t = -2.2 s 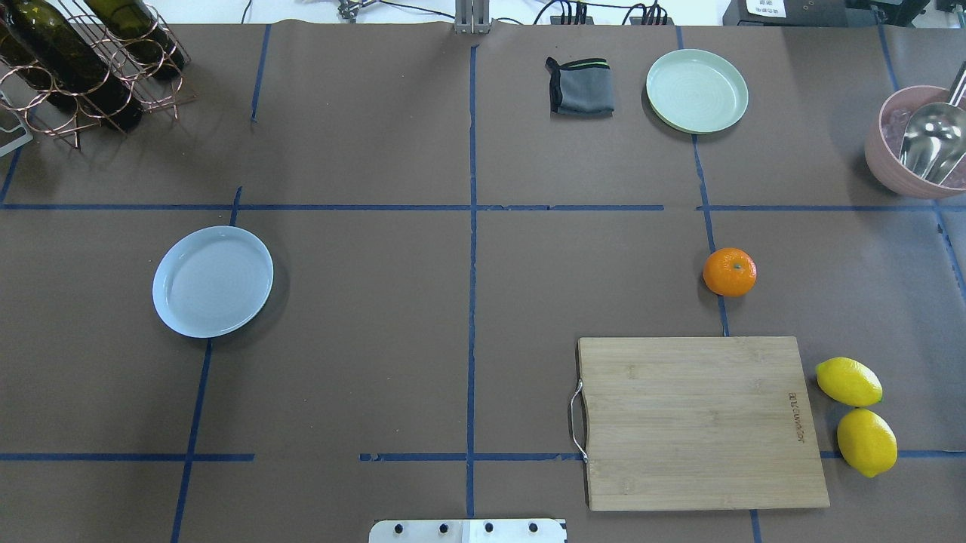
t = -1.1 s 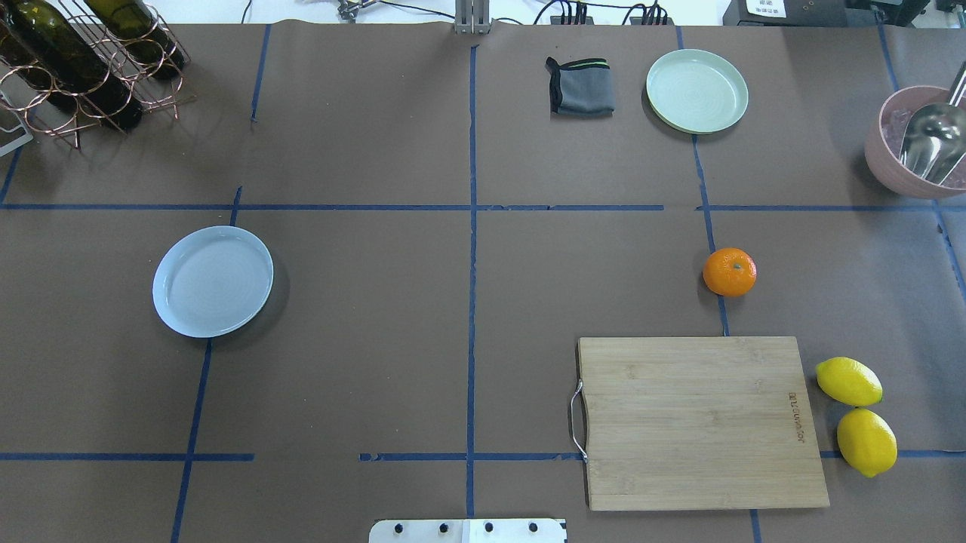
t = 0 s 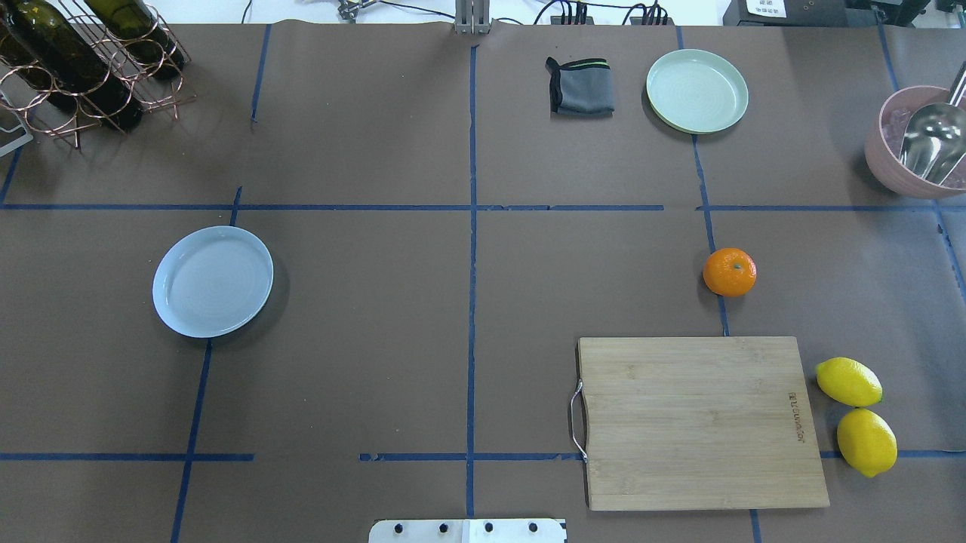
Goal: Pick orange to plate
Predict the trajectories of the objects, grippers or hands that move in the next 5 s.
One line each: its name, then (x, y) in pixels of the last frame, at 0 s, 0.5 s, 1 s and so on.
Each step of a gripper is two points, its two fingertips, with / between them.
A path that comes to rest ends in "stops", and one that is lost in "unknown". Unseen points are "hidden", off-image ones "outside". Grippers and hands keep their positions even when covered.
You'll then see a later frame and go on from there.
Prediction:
light blue plate: (213, 282) (213, 282) (213, 282) (213, 282) (224, 271) (276, 245) (352, 211) (453, 241) (477, 271) (478, 280) (478, 281)
robot's left gripper: outside (53, 235)/(91, 237) (120, 265)/(155, 262) (159, 265)/(184, 262) (174, 263)/(176, 263) (192, 251)/(193, 251) (295, 210)/(296, 210) (398, 240)/(399, 239) (420, 268)/(421, 268) (415, 277)/(428, 275) (362, 245)/(417, 247)

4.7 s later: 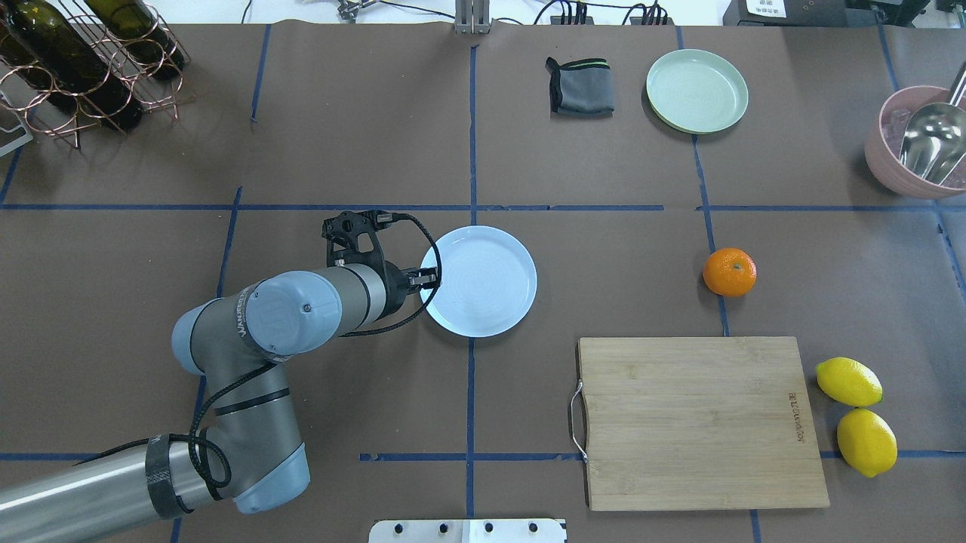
orange: (729, 271) (729, 271) (729, 271) (729, 271) (729, 271) (729, 271) (729, 271) (729, 271) (729, 271) (729, 271) (682, 256)
robot's left gripper: (406, 276)/(434, 272) (322, 217)/(380, 226) (106, 146)/(165, 165) outside outside outside stops
robot's right gripper: outside outside outside (917, 185)/outside (839, 219)/(895, 204) (755, 241)/(812, 230) (715, 252)/(770, 243) (708, 262)/(762, 252) (706, 271)/(760, 260) (704, 275)/(748, 266) (625, 244)/(671, 238)

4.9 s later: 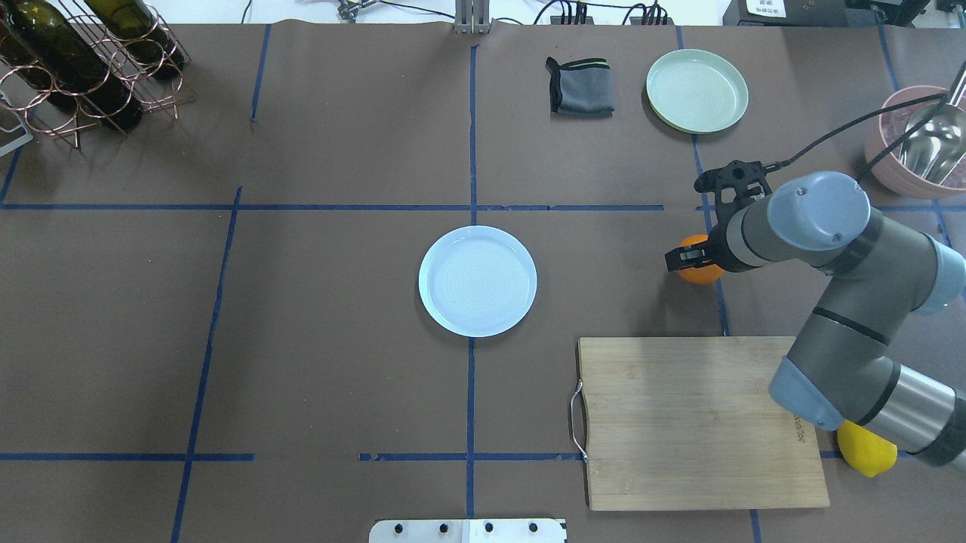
orange: (700, 258) (561, 246) (484, 259) (478, 270) stops
robot's right gripper: (642, 249)/(687, 242) (519, 231)/(567, 232) (462, 258)/(507, 261) (457, 272)/(506, 275) (452, 242)/(509, 245) (576, 166)/(637, 159) (779, 139)/(837, 120) outside outside outside outside

